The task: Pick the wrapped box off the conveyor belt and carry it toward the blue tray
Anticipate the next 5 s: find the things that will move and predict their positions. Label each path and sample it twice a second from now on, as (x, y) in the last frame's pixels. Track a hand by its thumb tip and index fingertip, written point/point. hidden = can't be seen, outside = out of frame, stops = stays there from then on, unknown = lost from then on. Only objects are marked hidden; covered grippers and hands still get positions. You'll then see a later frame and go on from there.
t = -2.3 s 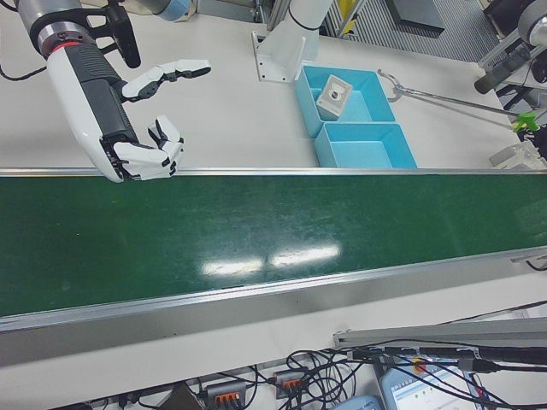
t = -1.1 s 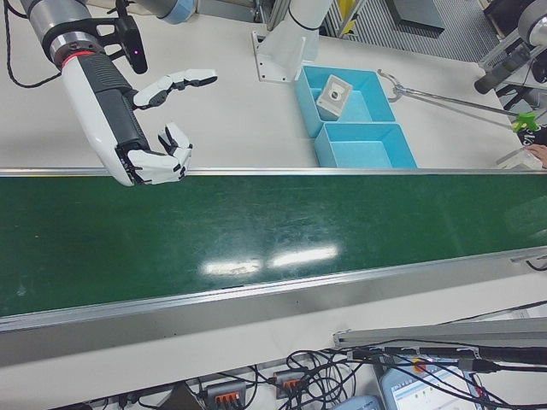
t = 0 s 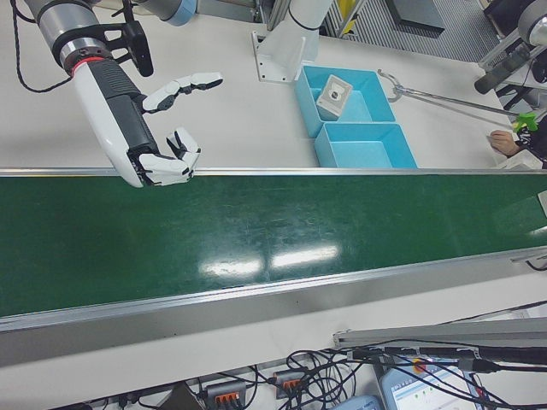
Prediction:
large plastic-wrapped white box: (545, 202) (544, 202) (543, 202) (541, 201) (538, 201) (535, 200) (531, 199) (527, 199) (523, 198) (518, 198) (513, 198)
small white switch box: (521, 165) (521, 165) (521, 165) (521, 165) (521, 165) (521, 165) (520, 165) (516, 164) (512, 164) (501, 158) (494, 147)
white five-fingered robot hand: (222, 79)/(179, 130) (228, 89)/(187, 139) (234, 99)/(195, 148) (241, 103)/(205, 152) (251, 100)/(217, 151) (249, 99)/(209, 146) (247, 98)/(203, 142) (253, 92)/(212, 139) (260, 87)/(221, 136) (311, 117)/(284, 144) (334, 149)/(329, 169)
human hand: (493, 134)/(490, 139) (493, 134)/(490, 139) (494, 133)/(490, 138) (494, 133)/(490, 138) (494, 133)/(490, 137) (496, 133)/(492, 137) (498, 133)/(493, 136) outside outside (521, 161)/(515, 166) (516, 158)/(510, 164)

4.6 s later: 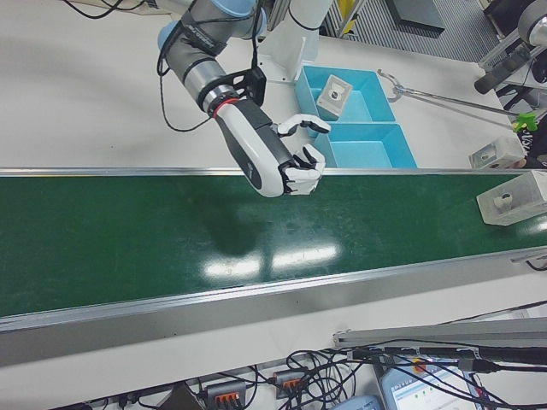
large plastic-wrapped white box: (517, 198) (512, 198) (507, 198) (500, 198) (493, 199) (486, 199) (478, 200) (471, 200) (463, 199) (453, 197) (448, 191)
small white switch box: (497, 155) (493, 144) (489, 132) (493, 134) (499, 138) (499, 130) (493, 113) (490, 113) (495, 118) (506, 128) (508, 129)
white five-fingered robot hand: (330, 129)/(307, 147) (335, 156)/(337, 177) (341, 182)/(367, 208) (359, 180)/(389, 212) (380, 173)/(411, 211) (397, 162)/(428, 219) (407, 153)/(436, 228) (411, 155)/(438, 216) (418, 161)/(446, 215) (427, 170)/(458, 220) (424, 167)/(460, 209)
human hand: (521, 161)/(515, 166) (515, 157)/(508, 163) (509, 154)/(501, 160) (511, 149)/(503, 155) (516, 144)/(507, 150) (516, 141)/(500, 144) (512, 139)/(486, 139) (506, 129)/(486, 136) (508, 133)/(486, 142) (514, 146)/(487, 155) (507, 143)/(485, 147)

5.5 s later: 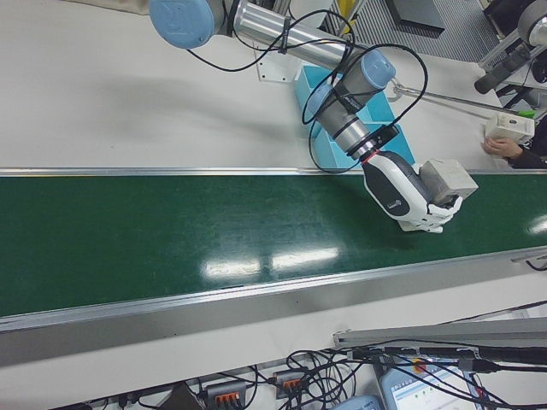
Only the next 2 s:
large plastic-wrapped white box: (443, 184) (442, 142) (442, 99) (426, 96) (415, 98)
small white switch box: (509, 130) (501, 137) (493, 145) (496, 139) (498, 135)
white five-fingered robot hand: (421, 165)/(462, 198) (422, 125)/(459, 156) (423, 85)/(457, 113) (408, 82)/(448, 115) (398, 84)/(443, 121)
human hand: (498, 139)/(484, 140) (500, 136)/(492, 144) (501, 134)/(500, 148) (507, 136)/(499, 148) (511, 138)/(497, 148)

